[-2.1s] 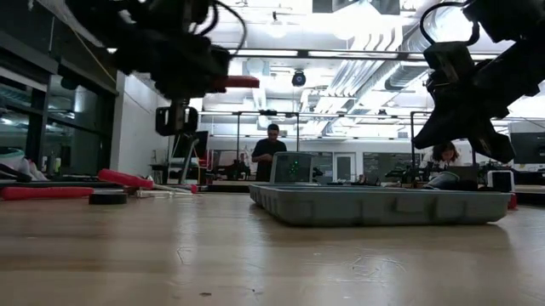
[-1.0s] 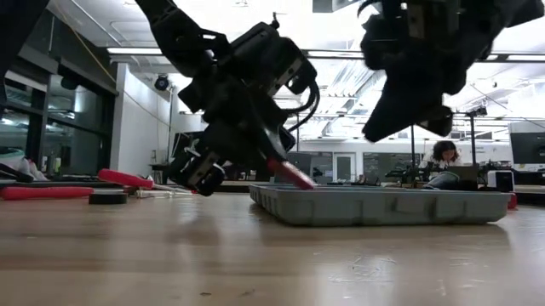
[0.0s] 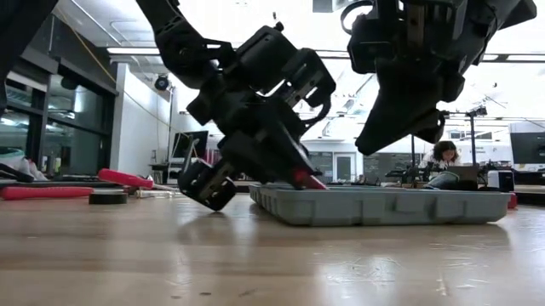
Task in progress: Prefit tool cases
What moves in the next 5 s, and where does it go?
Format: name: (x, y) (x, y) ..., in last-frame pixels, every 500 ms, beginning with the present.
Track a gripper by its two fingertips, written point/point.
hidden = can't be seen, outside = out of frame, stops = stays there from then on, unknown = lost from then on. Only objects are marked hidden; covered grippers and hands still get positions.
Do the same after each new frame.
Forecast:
red utility knife: (309, 181) (322, 180) (327, 180) (328, 180) (330, 181) (328, 185) (326, 185) (328, 185) (332, 184) stops
gray plastic tool case: (380, 205) (383, 205) (384, 205) (384, 205) (384, 205) (386, 205) (389, 205) (394, 206) (400, 206) (405, 206) (408, 206)
robot's left gripper: (299, 184)/(301, 181) (320, 187)/(322, 185) (319, 185)/(321, 183) (322, 191)/(326, 187) (320, 195)/(326, 189) (314, 210)/(337, 185) (307, 206)/(337, 173) (308, 204)/(337, 171) (302, 205)/(331, 173) (326, 196)/(350, 161) (328, 199)/(350, 165)
robot's right gripper: (364, 152)/(364, 152) (361, 176)/(361, 176) (365, 179)/(365, 179) (361, 177)/(361, 177) (360, 178)/(360, 178) (356, 177)/(356, 177) (356, 177)/(356, 177) (357, 179)/(357, 179) (362, 186)/(362, 186) (368, 195)/(368, 195) (359, 195)/(359, 195)

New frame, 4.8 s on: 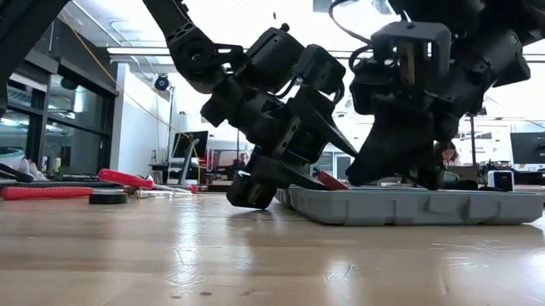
gray plastic tool case: (408, 206) (407, 206) (405, 206) (403, 206) (403, 206) (403, 206) (398, 205) (391, 205) (394, 204) (401, 205) (394, 205)
robot's left gripper: (328, 199)/(350, 165) (327, 198)/(350, 164) (314, 177)/(335, 138) (295, 168)/(315, 131) (307, 182)/(309, 177) (303, 188)/(303, 188) (304, 134)/(304, 134) (317, 135)/(317, 135) (313, 165)/(313, 165) (312, 175)/(312, 175) (334, 171)/(334, 171)
robot's right gripper: (352, 182)/(352, 182) (367, 215)/(367, 215) (377, 226)/(377, 226) (379, 228)/(379, 228) (378, 227)/(378, 227) (378, 227)/(378, 227) (375, 226)/(375, 226) (361, 221)/(361, 221) (361, 195)/(361, 195) (398, 206)/(398, 206) (394, 207)/(394, 207)

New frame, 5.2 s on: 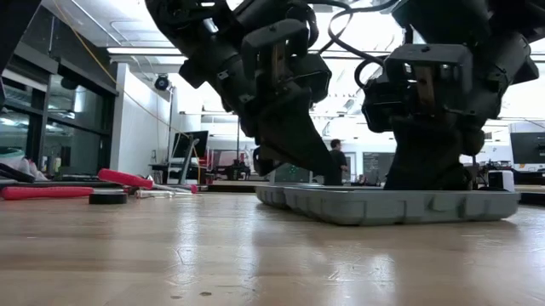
gray plastic tool case: (388, 205) (385, 206) (384, 206) (382, 207) (385, 207) (403, 207) (407, 207) (404, 207) (399, 204) (412, 205) (412, 205)
robot's left gripper: (330, 171)/(330, 171) (326, 161)/(326, 161) (325, 160)/(325, 160) (318, 167)/(326, 143) (322, 181)/(333, 155) (327, 195)/(339, 172) (325, 198)/(336, 176) (325, 198)/(336, 176) (326, 195)/(337, 173) (329, 189)/(338, 165) (324, 184)/(332, 156)
robot's right gripper: (385, 210)/(385, 210) (406, 217)/(406, 217) (405, 211)/(405, 211) (409, 194)/(409, 194) (406, 206)/(406, 206) (382, 200)/(382, 200) (377, 198)/(377, 198) (380, 185)/(380, 185) (388, 206)/(388, 206) (400, 174)/(400, 174) (385, 170)/(385, 170)

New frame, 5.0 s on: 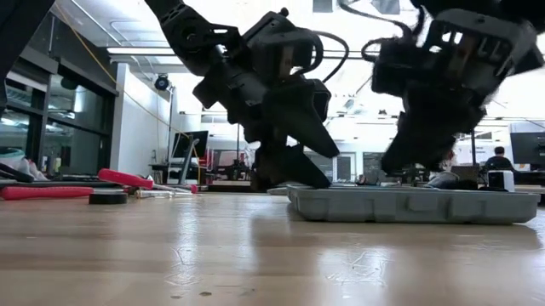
robot's left gripper: (324, 184)/(332, 156) (312, 139)/(317, 105) (281, 148)/(288, 121) (281, 155)/(288, 131) (281, 159)/(289, 137) (281, 159)/(289, 137) (289, 139)/(297, 113) (324, 24)/outside outside outside outside
robot's right gripper: (385, 170)/(385, 170) (345, 142)/(339, 145) (362, 189)/(348, 188) (350, 191)/(335, 188) (352, 212)/(337, 208) (344, 202)/(331, 200) (336, 190)/(325, 191) (287, 41)/(284, 54) outside outside outside

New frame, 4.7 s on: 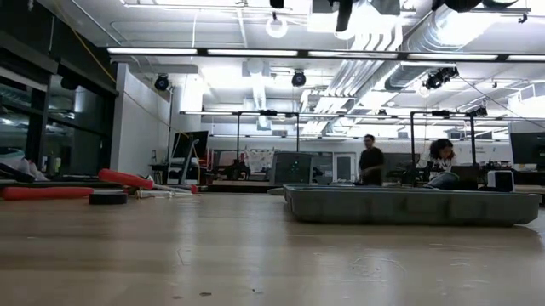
robot's left gripper: outside outside outside outside outside outside outside outside outside (283, 13)/outside (282, 18)/outside
robot's right gripper: outside outside outside outside outside outside outside (305, 16)/(305, 66) (345, 114)/(324, 135) (368, 188)/(332, 190) (345, 185)/(319, 186)

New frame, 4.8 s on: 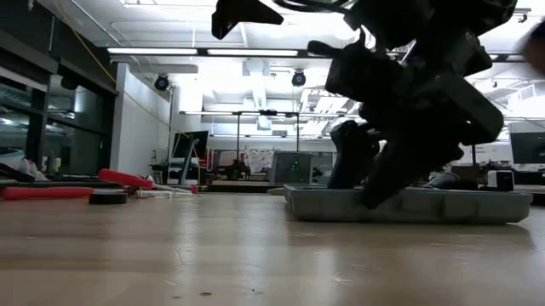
red utility knife: hidden hidden hidden hidden hidden hidden hidden (341, 171) (372, 165) (368, 167) (364, 181)
gray plastic tool case: (408, 205) (408, 205) (408, 205) (412, 206) (422, 204) (435, 200) (444, 200) (447, 206) stops
robot's left gripper: (282, 18)/outside (281, 19)/outside (277, 26)/(283, 5) (277, 26)/(283, 5) (277, 26)/(283, 5) (277, 26)/(283, 5) (277, 27)/(283, 6) (277, 27)/(284, 7) (298, 77)/(308, 59) (310, 145)/(323, 128) (292, 185)/(305, 174)
robot's right gripper: (364, 206)/(330, 200) (324, 170)/(305, 171) (344, 190)/(321, 186) (353, 222)/(327, 214) (347, 223)/(330, 217) (352, 223)/(344, 221) (365, 196)/(359, 195) (352, 173)/(351, 175) (382, 169)/(382, 169) (375, 170)/(376, 170) (371, 188)/(371, 187)

